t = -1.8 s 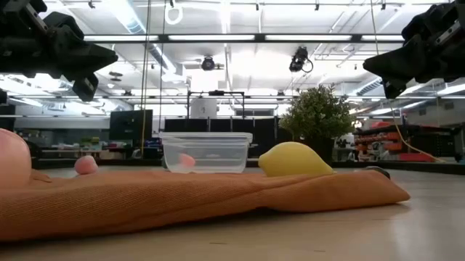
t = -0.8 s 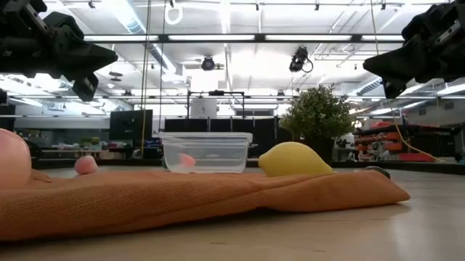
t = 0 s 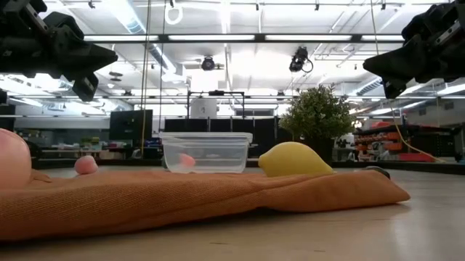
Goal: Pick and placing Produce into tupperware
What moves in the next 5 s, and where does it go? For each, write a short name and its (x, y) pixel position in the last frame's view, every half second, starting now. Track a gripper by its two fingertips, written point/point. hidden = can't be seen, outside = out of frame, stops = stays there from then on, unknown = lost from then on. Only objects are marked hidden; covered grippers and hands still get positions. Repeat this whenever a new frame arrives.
robot's left gripper: (115, 60)/(114, 57) (115, 60)/(114, 57) (115, 60)/(113, 57) (115, 59)/(114, 57) (116, 50)/(114, 48) outside outside outside outside outside outside
robot's right gripper: (365, 66)/(365, 66) (365, 66)/(365, 66) (365, 66)/(365, 66) (365, 65)/(365, 65) (365, 60)/(365, 60) (370, 7)/(370, 7) outside outside outside outside outside

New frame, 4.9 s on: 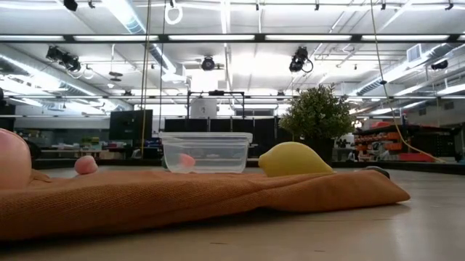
robot's left gripper: outside (133, 8)/(135, 6) (138, 12)/(140, 10) stops
robot's right gripper: outside (268, 47)/(268, 47) (274, 101)/(275, 102) (279, 131)/(281, 134) (277, 149)/(278, 151) (287, 167)/(287, 168) (277, 166)/(278, 167) (274, 169)/(276, 169) (278, 173)/(280, 173) (277, 173)/(277, 173) (276, 150)/(276, 150)

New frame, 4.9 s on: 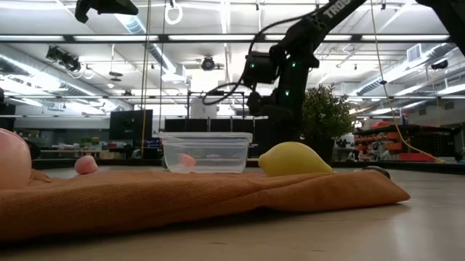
robot's right gripper: (276, 159)/(276, 159) (273, 144)/(273, 144) (274, 158)/(275, 158) (278, 173)/(279, 172) (278, 168)/(278, 168) (279, 151)/(279, 151) (291, 161)/(290, 161) (294, 167)/(293, 164) (296, 167)/(294, 165) stops

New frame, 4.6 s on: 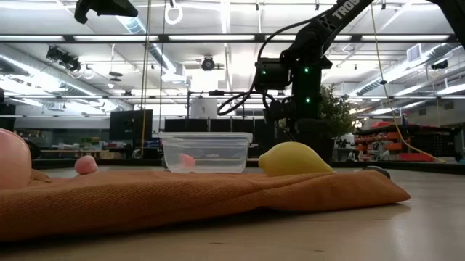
small red fruit: hidden hidden hidden hidden (225, 100) (224, 114) (223, 127) (224, 129) (227, 132) (227, 143) (228, 155)
robot's right gripper: (299, 168)/(296, 166) (298, 167)/(297, 166) (291, 157)/(290, 156) (260, 107)/(260, 107) (227, 89)/(227, 90) (220, 111)/(221, 112) (219, 124)/(219, 125) (219, 125)/(220, 126) (221, 127)/(223, 128) (223, 143)/(224, 143) (223, 157)/(224, 158)

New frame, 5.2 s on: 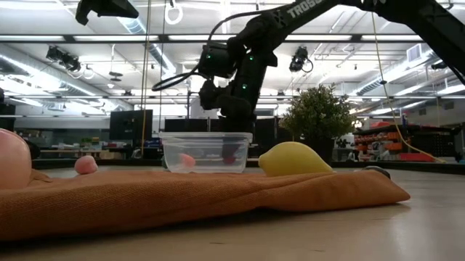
robot's left gripper: (138, 16)/(139, 15) (138, 16)/(139, 15) (138, 16)/(139, 15) (138, 15)/(139, 14) (139, 15)/(140, 14) (139, 15)/(140, 14) (139, 15)/(140, 13) (142, 7)/(143, 6) (143, 6)/(143, 5) stops
robot's right gripper: (224, 158)/(225, 159) (226, 159)/(227, 160) (236, 145)/(238, 146) (244, 90)/(246, 93) (276, 51)/(278, 58) (345, 68)/(339, 77) (412, 75)/(401, 87) (463, 137)/(438, 146) (384, 162)/(366, 167) (397, 163)/(377, 171) (401, 171)/(380, 178)

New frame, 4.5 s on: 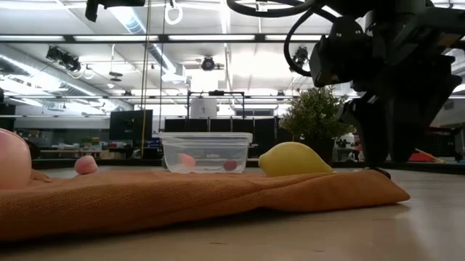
small dark oval fruit: (376, 175) (376, 175) (376, 175) (376, 175) (376, 175) (374, 175) (372, 175) (356, 161) (316, 127) (277, 98) (251, 93)
robot's right gripper: (397, 163)/(377, 171) (401, 171)/(380, 178) (399, 174)/(378, 182) (395, 175)/(375, 183) (382, 184)/(366, 187) (380, 184)/(365, 187) (373, 183)/(365, 185) (374, 182)/(367, 184) (323, 135)/(319, 138) (271, 89)/(269, 93) (250, 91)/(250, 93)

